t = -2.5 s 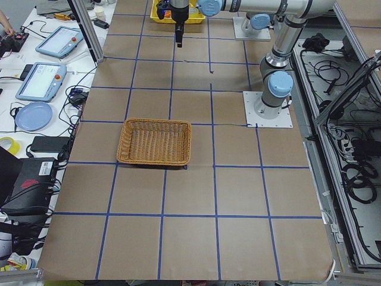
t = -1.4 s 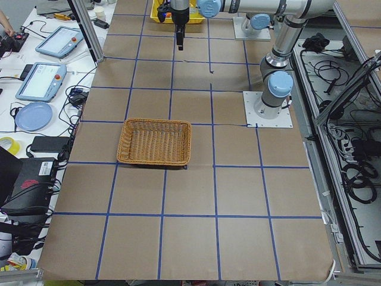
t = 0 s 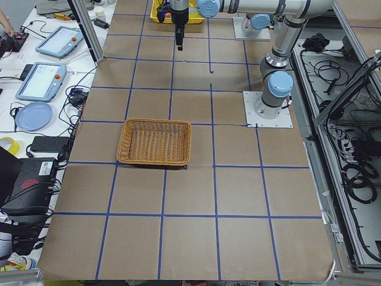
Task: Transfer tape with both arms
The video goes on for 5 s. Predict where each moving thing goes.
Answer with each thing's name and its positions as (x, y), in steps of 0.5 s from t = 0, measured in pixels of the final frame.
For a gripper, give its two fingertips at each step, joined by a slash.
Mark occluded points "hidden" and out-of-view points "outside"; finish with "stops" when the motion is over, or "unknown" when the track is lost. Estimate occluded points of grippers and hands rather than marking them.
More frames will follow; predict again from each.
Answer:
yellow tape roll: (192, 9) (192, 9) (192, 9) (190, 7) hidden hidden hidden hidden (179, 33) (183, 47) (185, 62)
robot's right gripper: outside outside outside (187, 3)/outside (191, 12)/(189, 7) (191, 13)/(190, 11) (188, 4)/(188, 3) (179, 1)/(179, 0) (180, 24)/(180, 23) (186, 46)/(186, 44) (188, 61)/(189, 59)

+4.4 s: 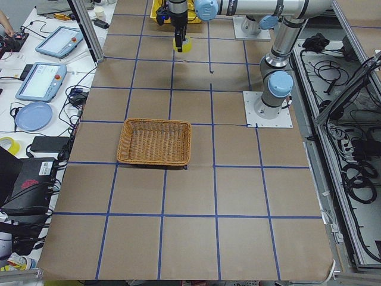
yellow tape roll: (182, 44) (185, 58) (186, 69) (186, 69) (186, 69) (186, 69) (186, 69) (186, 69) (186, 69) (182, 69) (180, 72)
robot's left gripper: (180, 52)/(182, 40) (180, 52)/(182, 40) (181, 54)/(182, 41) (182, 54)/(184, 41) (182, 61)/(183, 48) (182, 69)/(182, 57) (180, 72)/(181, 60) (182, 77)/(183, 66) (185, 82)/(186, 71) (181, 75)/(182, 71) (180, 75)/(181, 73)
robot's right gripper: (185, 42)/(185, 40) (188, 59)/(188, 57) (186, 63)/(188, 59) (174, 48)/(179, 41) (172, 20)/(176, 13) (173, 6)/outside outside outside stops

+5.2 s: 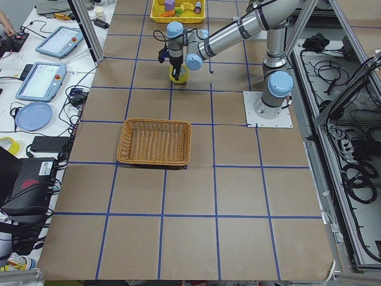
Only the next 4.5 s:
yellow tape roll: (179, 74) (175, 94) (172, 114) (168, 132) (161, 137) (157, 139) stops
robot's left gripper: (178, 80)/(178, 77) (173, 96)/(174, 93) (173, 127)/(175, 124) (160, 140)/(162, 137) (155, 145)/(157, 142) (147, 148)/(152, 140) (139, 132)/(146, 119) (151, 92)/(154, 79) (170, 61)/(170, 49) (181, 52)/(181, 40)

